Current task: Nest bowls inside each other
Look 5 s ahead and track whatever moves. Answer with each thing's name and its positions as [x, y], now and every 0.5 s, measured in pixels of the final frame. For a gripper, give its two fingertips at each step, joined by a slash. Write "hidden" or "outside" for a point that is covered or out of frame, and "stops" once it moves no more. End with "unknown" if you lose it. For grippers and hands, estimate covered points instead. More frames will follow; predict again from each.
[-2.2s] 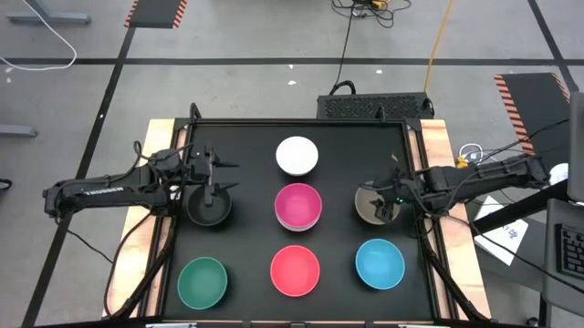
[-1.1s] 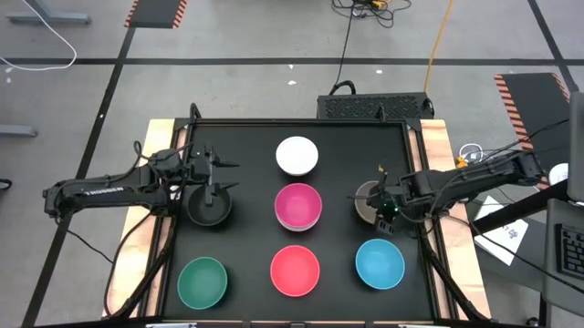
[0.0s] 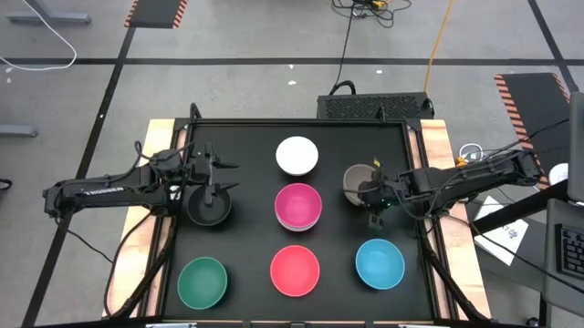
taupe bowl: [365, 186] [352, 177] [336, 181] [322, 187] [313, 193] [308, 195] [304, 197] [302, 202] stops
right gripper: [362, 206]/[360, 195] [352, 200]/[353, 190] [338, 205]/[339, 195] [326, 211]/[327, 200] [319, 215]/[320, 205] [314, 216]/[314, 206] [309, 217]/[309, 207] [307, 221]/[306, 211] [302, 224]/[299, 209] [304, 223]/[301, 205] [318, 212]/[315, 194]

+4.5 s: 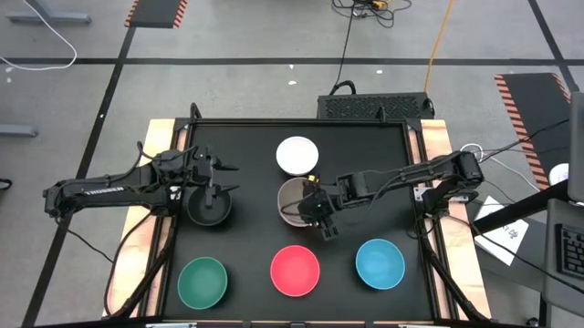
left gripper: [240, 186]/[240, 169] [240, 187]/[240, 170] [239, 188]/[239, 171] [242, 173]/[241, 156] [246, 153]/[243, 137] [249, 142]/[243, 129] [254, 143]/[250, 132] [266, 147]/[265, 136] [276, 152]/[274, 142] [280, 153]/[277, 143] [283, 157]/[279, 147]
right gripper: [304, 223]/[301, 205] [318, 212]/[315, 194] [333, 201]/[329, 183] [344, 195]/[341, 178] [355, 190]/[353, 173] stops

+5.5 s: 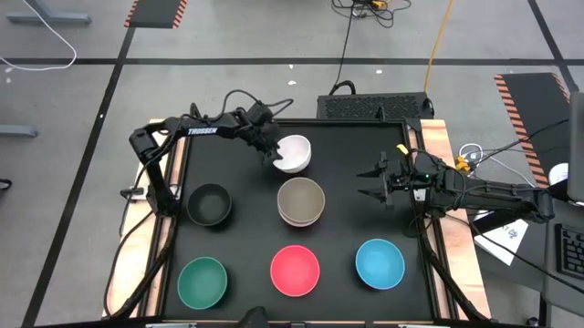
left gripper: [283, 159]/[279, 148] [284, 154]/[280, 144] [281, 150]/[278, 141] [281, 149]/[278, 140] [279, 151]/[276, 141] [279, 153]/[276, 144] [281, 156]/[278, 146] [283, 158]/[280, 149] [286, 159]/[283, 149] [288, 158]/[287, 146] [283, 147]/[282, 136]

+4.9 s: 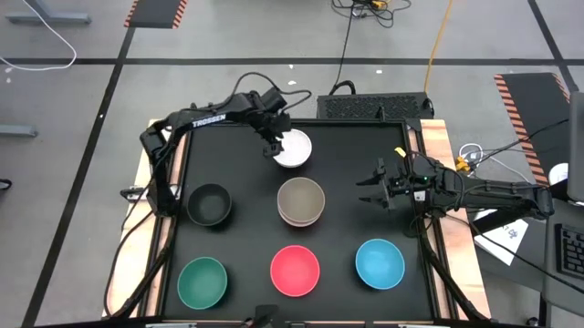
white bowl: [290, 149] [290, 149] [290, 149] [290, 149] [290, 149] [289, 148] [283, 144] [285, 154] [292, 174] [297, 192] [295, 198]
left gripper: [284, 149]/[283, 138] [281, 139]/[280, 129] [269, 136]/[270, 126] [273, 140]/[274, 131] [277, 142]/[277, 134] [281, 141]/[279, 134] [278, 138]/[276, 131] [280, 148]/[279, 142] [286, 168]/[285, 161] [290, 184]/[290, 178] [289, 190]/[289, 184]
right gripper: [358, 198]/[355, 183] [359, 204]/[355, 190] stops

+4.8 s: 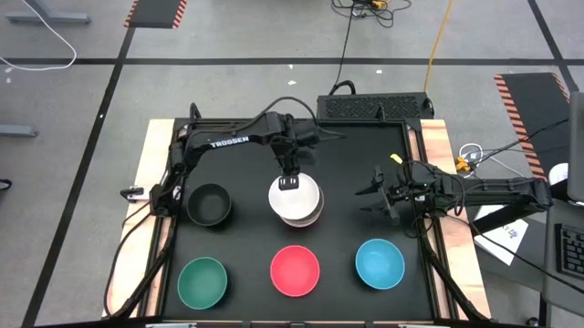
left gripper: [288, 189]/[288, 182] [291, 193]/[291, 187] [290, 195]/[290, 189] [290, 195]/[290, 187] [293, 190]/[293, 179] [292, 180]/[294, 168] [279, 155]/[291, 143] [278, 156]/[283, 140] [265, 160]/[267, 144] [249, 165]/[248, 150] [235, 169]/[233, 155]

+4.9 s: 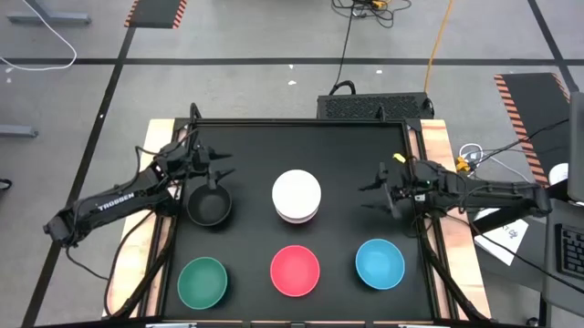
blue bowl: [380, 264] [380, 264] [380, 264] [380, 264] [380, 264] [380, 264] [379, 262] [374, 257] [363, 239] [348, 213] [331, 194]
right gripper: [360, 205]/[358, 189] [369, 231]/[364, 215] [375, 250]/[370, 236] [374, 246]/[373, 233] [376, 246]/[373, 234] [376, 247]/[372, 236] [376, 243]/[372, 235] [371, 237]/[369, 231] [359, 219]/[359, 213] [345, 193]/[347, 187] [327, 175]/[331, 168]

